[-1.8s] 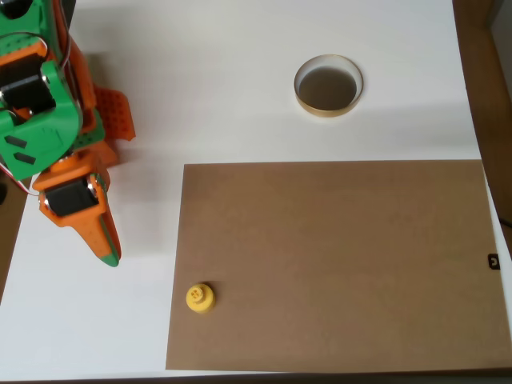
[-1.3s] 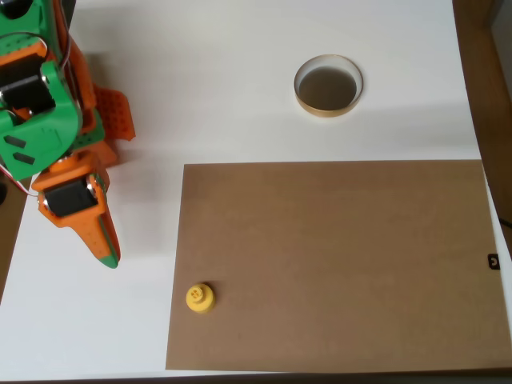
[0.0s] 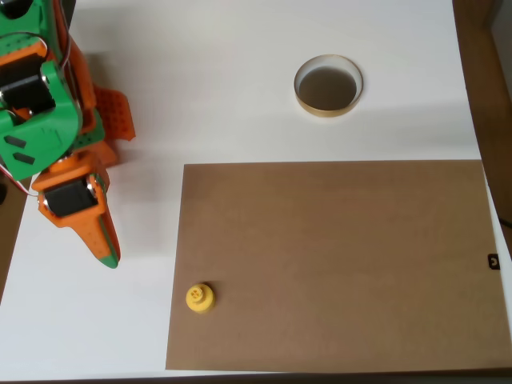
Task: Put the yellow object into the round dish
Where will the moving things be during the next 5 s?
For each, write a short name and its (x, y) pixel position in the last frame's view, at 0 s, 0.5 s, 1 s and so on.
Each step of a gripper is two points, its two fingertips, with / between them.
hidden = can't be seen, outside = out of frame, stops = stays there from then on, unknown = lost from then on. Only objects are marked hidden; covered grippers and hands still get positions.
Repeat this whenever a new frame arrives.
gripper: (117, 265)/(117, 265) (117, 265)/(117, 265) (117, 266)/(117, 270) (123, 265)/(122, 287) (145, 251)/(157, 280) (159, 254)/(186, 291) (175, 257)/(212, 303) (182, 264)/(218, 308) (189, 278)/(221, 318) (192, 283)/(212, 307) (192, 288)/(202, 301)

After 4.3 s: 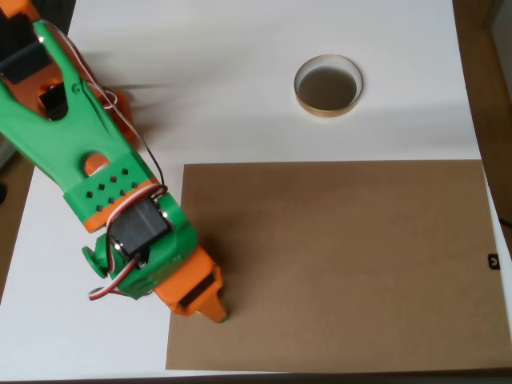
small yellow cylindrical peg: hidden hidden hidden (229, 248) (269, 175) (295, 115) (302, 82) (314, 71) (330, 76) stops
gripper: (192, 282)/(218, 314) (191, 287)/(204, 303) (193, 287)/(203, 299) (219, 252)/(233, 260) (266, 176)/(283, 177) (289, 113)/(306, 110) (289, 80)/(304, 75) (303, 76)/(316, 71) (320, 85)/(333, 79) (316, 78)/(333, 72) (310, 80)/(345, 64)

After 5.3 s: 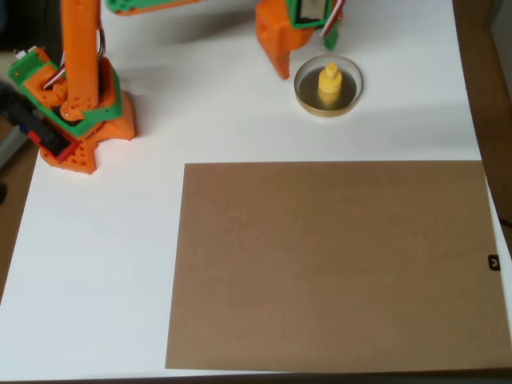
gripper: (288, 78)/(323, 57) (241, 118)/(287, 99) (194, 213)/(241, 220) (172, 270)/(198, 297) (148, 257)/(163, 278) (138, 252)/(148, 268) (135, 255)/(140, 266) (128, 258)/(128, 259) (122, 263)/(122, 269) (122, 262)/(122, 264) (122, 262)/(122, 264)

